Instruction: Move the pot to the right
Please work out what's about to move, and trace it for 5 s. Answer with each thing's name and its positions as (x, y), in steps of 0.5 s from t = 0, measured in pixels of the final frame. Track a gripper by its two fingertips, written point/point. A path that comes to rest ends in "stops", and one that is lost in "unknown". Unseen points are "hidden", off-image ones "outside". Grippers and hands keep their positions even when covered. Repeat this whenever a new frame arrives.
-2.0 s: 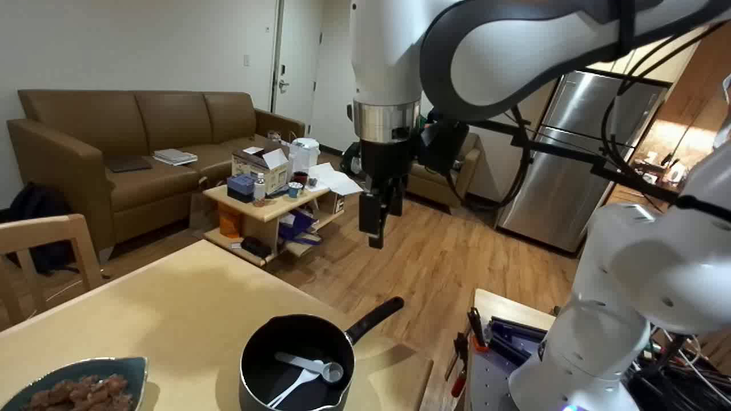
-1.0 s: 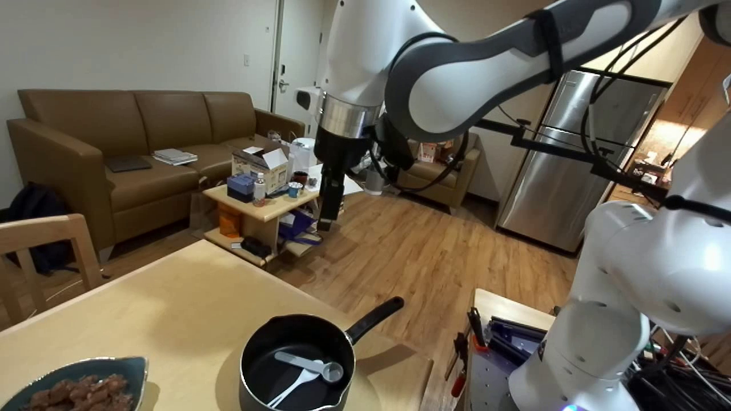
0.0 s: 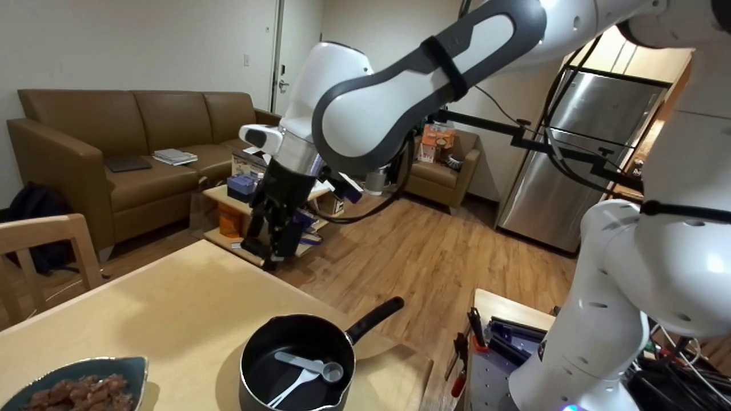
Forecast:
black saucepan: (303, 362) (303, 362) (303, 362) (303, 362) (303, 362) (303, 362) (303, 362) (301, 364) (300, 364) (293, 366) (274, 365)
gripper: (253, 238)/(268, 269) (283, 274)/(313, 293) (281, 282)/(313, 302) (268, 306)/(293, 326) (243, 327)/(264, 351) (271, 320)/(282, 348) (287, 330)/(291, 364) (267, 409)/outside (265, 409)/outside (248, 410)/outside outside

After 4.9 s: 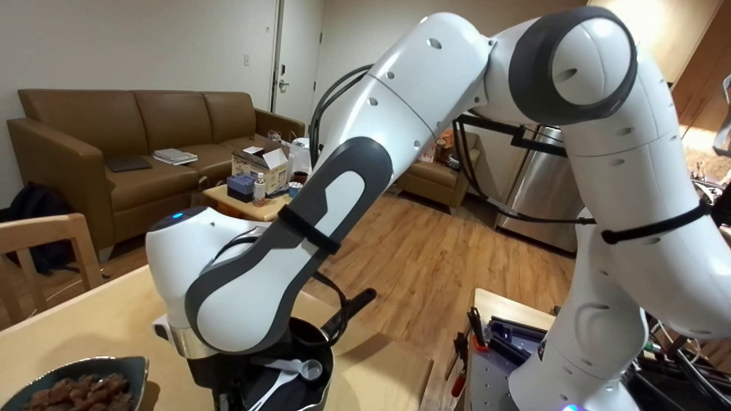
black saucepan: (280, 364) (233, 368) (219, 367) (222, 366) (217, 362) (207, 358) (199, 354) stops
gripper: outside outside outside (258, 402)/(260, 404) (272, 377)/(274, 379) (263, 365)/(266, 365) (243, 360)/(267, 361) (230, 360)/(271, 372) (234, 361)/(267, 389) (226, 367)/(246, 408) (222, 365)/(233, 410)

